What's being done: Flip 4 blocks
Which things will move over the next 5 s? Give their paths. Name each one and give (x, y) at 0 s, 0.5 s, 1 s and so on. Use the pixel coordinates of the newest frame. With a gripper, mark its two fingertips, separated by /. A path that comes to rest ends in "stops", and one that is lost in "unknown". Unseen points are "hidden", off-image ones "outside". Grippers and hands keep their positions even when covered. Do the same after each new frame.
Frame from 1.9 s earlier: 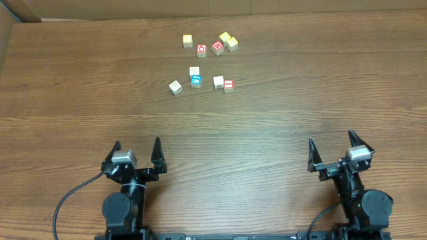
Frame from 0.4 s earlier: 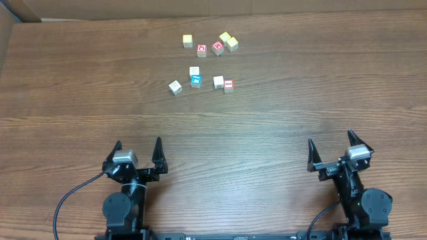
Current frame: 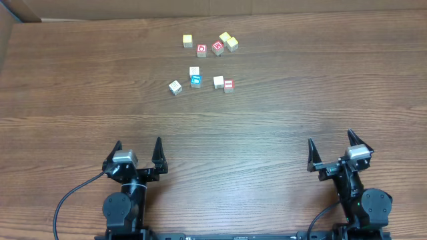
robot's left gripper: (123, 143)/(156, 139) (123, 142)/(156, 139) (137, 141)/(171, 146) (105, 103)/(152, 111) (114, 61)/(155, 63) (116, 79)/(123, 78) (83, 86)/(126, 74) stops
robot's right gripper: (311, 139)/(347, 131) (309, 139)/(345, 131) (308, 140)/(342, 131) (350, 105)/(398, 99) (315, 48)/(349, 53) (295, 73)/(296, 73) (232, 85)/(261, 83) (217, 76)/(243, 74) (221, 88)/(235, 86) (229, 92)/(237, 91) (246, 78)/(255, 77)

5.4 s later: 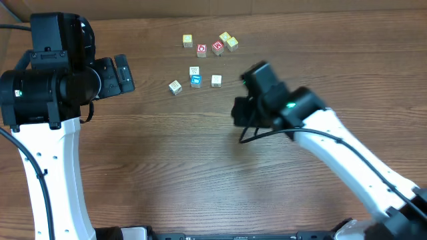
robot's right gripper: (235, 116)/(243, 116) (216, 147)/(236, 145) (216, 146)/(237, 144) (208, 151)/(225, 145) (215, 151)/(223, 148) (224, 149)/(232, 147) (222, 146)/(234, 144) (223, 145)/(233, 144) (223, 144)/(237, 143) (218, 105)/(238, 103) (219, 66)/(237, 67)

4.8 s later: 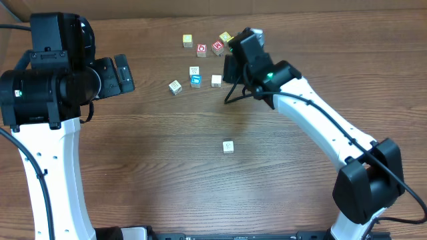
robot's right gripper: (228, 63)/(246, 65) (210, 81)/(227, 81) (215, 82)/(228, 82) (215, 80)/(229, 79) (215, 78)/(227, 77) (219, 72)/(227, 71) (243, 89)/(253, 88) (246, 129)/(254, 130) (246, 138)/(254, 139) (239, 143)/(252, 144) (236, 141)/(253, 142)

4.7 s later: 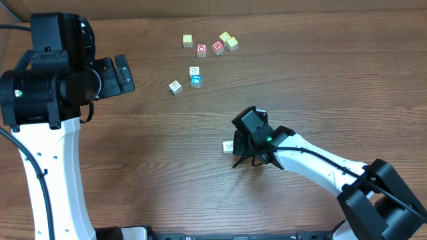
robot's right gripper: (237, 143)/(253, 145) (240, 143)/(254, 143) (252, 153)/(252, 153) (249, 155)/(249, 155) (248, 155)/(248, 155) (242, 154)/(242, 154) (240, 147)/(240, 147) (254, 143)/(254, 143) (249, 149)/(249, 149) (246, 147)/(246, 147) (246, 142)/(248, 142)

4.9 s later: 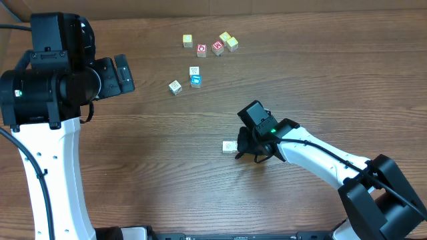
robot's left gripper: (82, 86)/(125, 74) (82, 86)/(125, 74) (82, 86)/(125, 74) (82, 86)/(125, 74) (82, 86)/(125, 74) (81, 82)/(124, 70) (77, 75)/(121, 63) (141, 68)/(144, 67) (149, 86)/(171, 77) (159, 86)/(175, 78) (168, 87)/(182, 80)
robot's right gripper: (246, 143)/(247, 143) (247, 142)/(248, 142) (246, 141)/(247, 140) (244, 141)/(245, 140) (244, 121)/(262, 122) (284, 87)/(315, 95) (296, 85)/(326, 94) stops

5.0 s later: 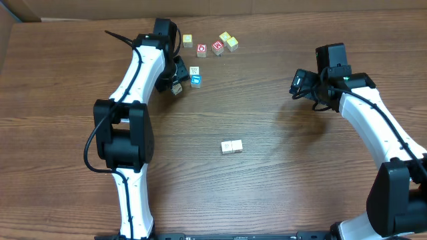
white wooden letter block: (175, 87) (175, 87) (175, 88) (175, 88) (175, 89) (173, 90) hidden hidden hidden hidden (214, 157)
robot's left gripper: (168, 87)/(182, 80) (167, 88)/(178, 83) (169, 89)/(178, 85) (170, 92)/(178, 88) (170, 90)/(178, 88) (171, 91)/(176, 89) (160, 84)/(167, 81) (162, 106)/(169, 103) (205, 139)/(213, 139) (206, 148)/(213, 146) (201, 150)/(213, 148)

